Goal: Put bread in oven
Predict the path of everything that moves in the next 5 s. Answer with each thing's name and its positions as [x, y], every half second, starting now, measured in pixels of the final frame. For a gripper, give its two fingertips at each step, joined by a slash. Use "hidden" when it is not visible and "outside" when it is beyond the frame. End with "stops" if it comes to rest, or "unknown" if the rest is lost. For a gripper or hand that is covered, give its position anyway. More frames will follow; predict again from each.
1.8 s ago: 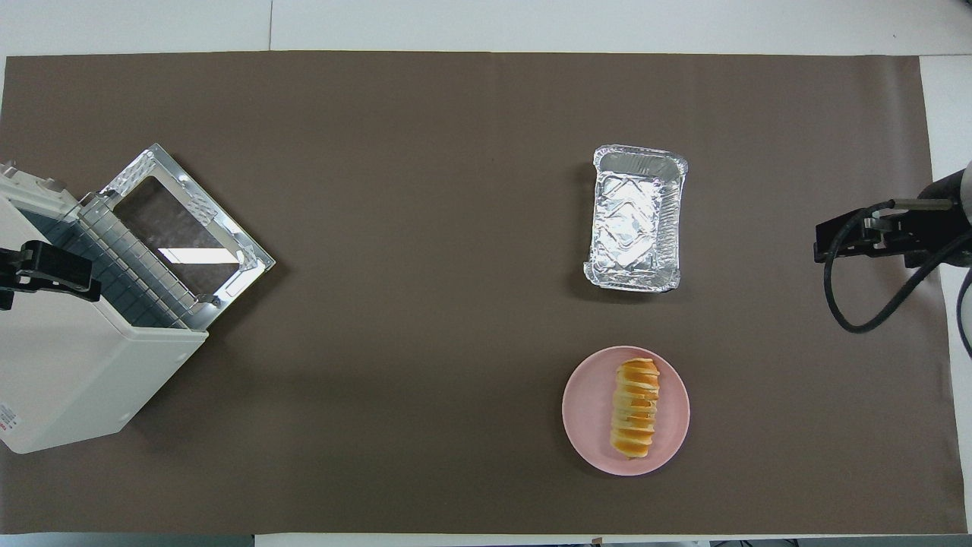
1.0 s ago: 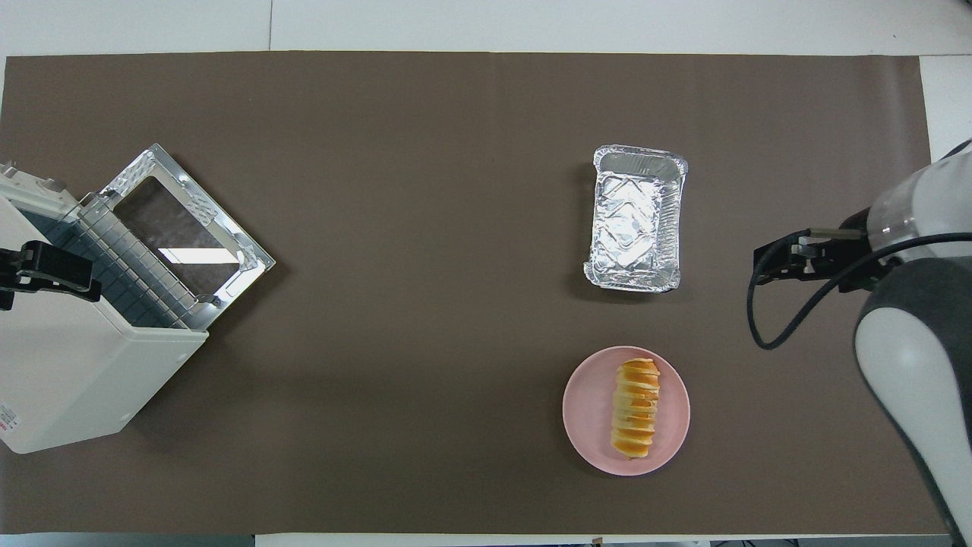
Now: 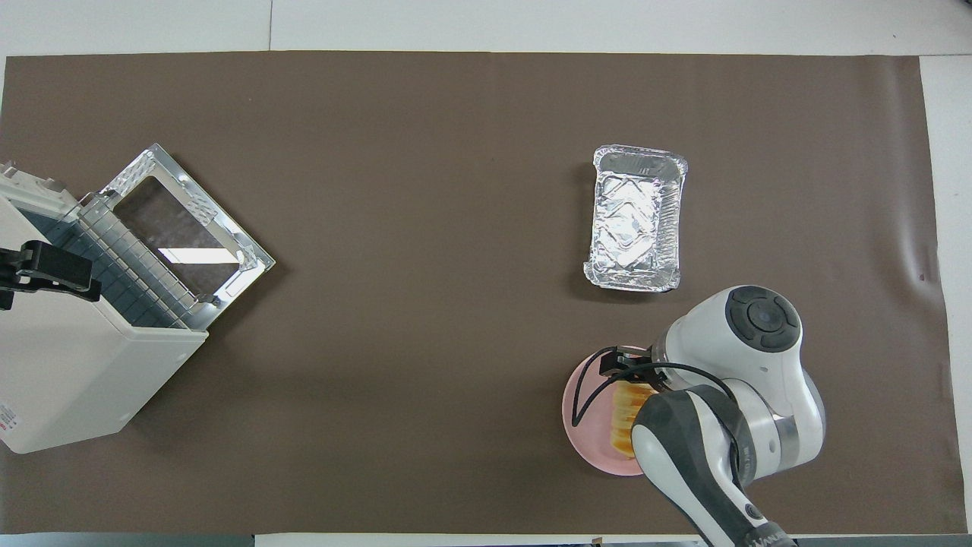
golden ridged bread loaf: [635, 407] [635, 407] [647, 374] [654, 280] [635, 232] [613, 230] [615, 232] [615, 232] [618, 229] [590, 210] [471, 211]
aluminium foil tray: [635, 219] [635, 219] [635, 219] [635, 219] [634, 219] [633, 222] [633, 225] [633, 225] [636, 223] [606, 205] [483, 208]
robot's right gripper: [668, 388]/[613, 375] [655, 396]/[626, 389] [644, 374]/[639, 373] [681, 260]/[676, 259] [636, 205]/[632, 204] [625, 215]/[618, 214] [678, 201]/[629, 195] [694, 244]/[646, 236] [675, 246]/[666, 244] [659, 233]/[658, 232] [532, 220]/[531, 220]

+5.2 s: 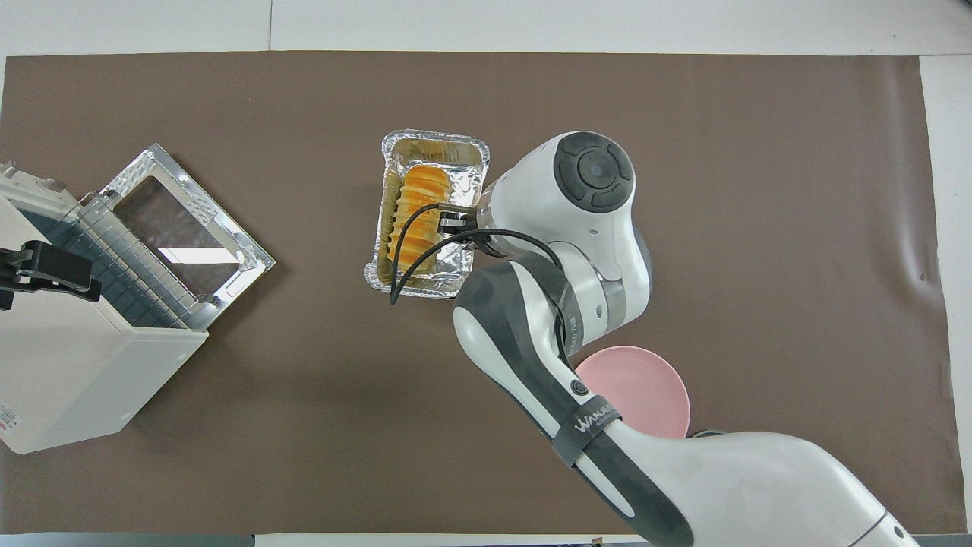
golden ridged bread loaf: [416, 216] [389, 227] [393, 236] [393, 238] [393, 239] [393, 239] [393, 239] [393, 239] hidden hidden [296, 211]
aluminium foil tray: [427, 214] [395, 224] [399, 233] [401, 235] [401, 236] [401, 236] [401, 236] [401, 236] [401, 236] [396, 236] [304, 207]
robot's left gripper: [89, 291]/[7, 300] [89, 291]/[7, 300] [89, 291]/[7, 300] [91, 288]/[8, 297] [183, 230]/[105, 235] [367, 179]/[302, 178] [417, 204]/[360, 206] [454, 233]/[399, 231] [467, 257]/[416, 254] [440, 251]/[427, 251] [355, 205]/[355, 205]
robot's right gripper: [476, 241]/[475, 241] [436, 251]/[435, 251] [438, 257]/[435, 257] [475, 237]/[433, 229] [685, 193]/[615, 203] [827, 226]/[752, 240] [861, 236]/[784, 247] [882, 246]/[804, 255] [903, 240]/[823, 247] stops

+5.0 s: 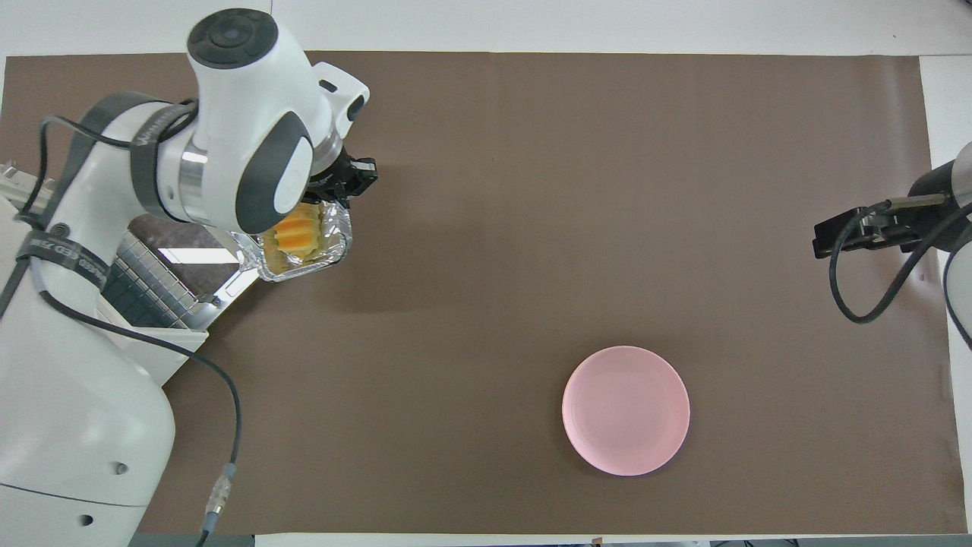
golden ridged bread loaf: [296, 211] [157, 213] [99, 242] [90, 252] [110, 260] [100, 266] stops
aluminium foil tray: [293, 204] [160, 205] [107, 231] [100, 242] [115, 248] [105, 252] stops
robot's left gripper: [338, 199]/[338, 199] [207, 189]/[207, 190] [150, 217]/[149, 217] [143, 230]/[142, 230] [166, 228]/[166, 229] [149, 239]/[149, 240] [137, 245]/[136, 245] [139, 249]/[138, 250] [147, 240]/[127, 256] [160, 213]/[107, 250] [147, 192]/[80, 221]

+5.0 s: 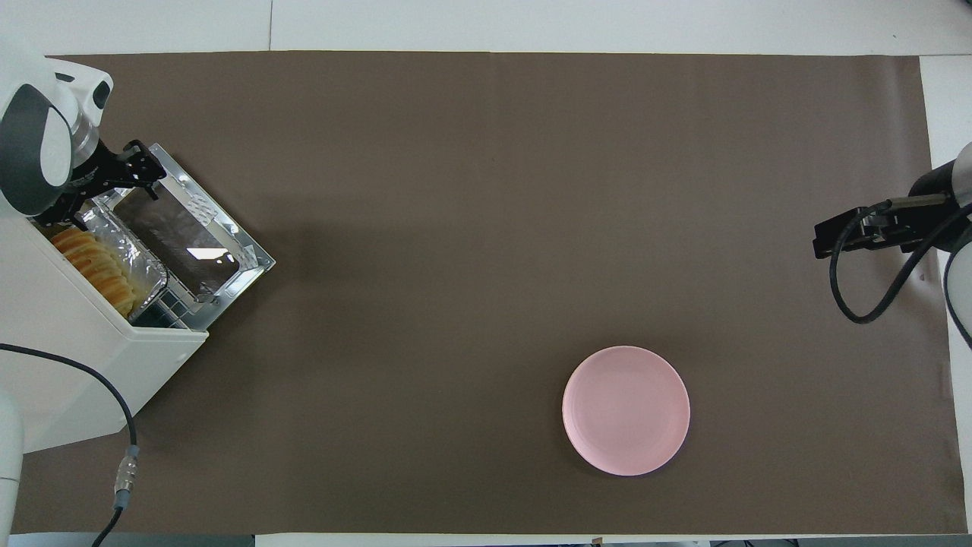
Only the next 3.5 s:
robot's left gripper: [148, 193]/[82, 222] [34, 178]/outside [86, 244]/[6, 257] [102, 249]/[27, 259] [97, 271]/[19, 280] [105, 264]/[28, 272] [117, 259]/[40, 265] [134, 252]/[56, 255]

